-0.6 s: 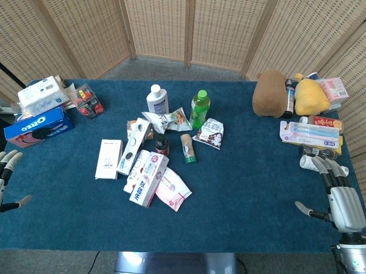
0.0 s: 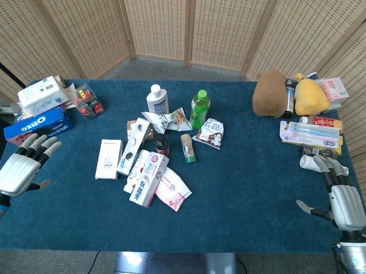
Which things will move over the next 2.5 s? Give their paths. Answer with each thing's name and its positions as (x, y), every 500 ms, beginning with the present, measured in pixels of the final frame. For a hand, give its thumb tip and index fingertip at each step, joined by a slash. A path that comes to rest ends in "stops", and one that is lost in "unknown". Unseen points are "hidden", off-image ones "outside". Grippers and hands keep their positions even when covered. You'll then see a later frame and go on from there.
white rectangular carton: (109, 159) (109, 159) (109, 159) (109, 159) (107, 159) (97, 147)
left hand: (50, 182)/(61, 143) (81, 164)/(109, 140) (97, 160)/(122, 143) (100, 161)/(126, 148) (97, 161)/(120, 156) (86, 151)/(110, 141)
right hand: (297, 201)/(313, 158) (305, 196)/(325, 153) (310, 195)/(332, 152) (313, 193)/(337, 150) (313, 193)/(337, 151) (309, 195)/(332, 152)

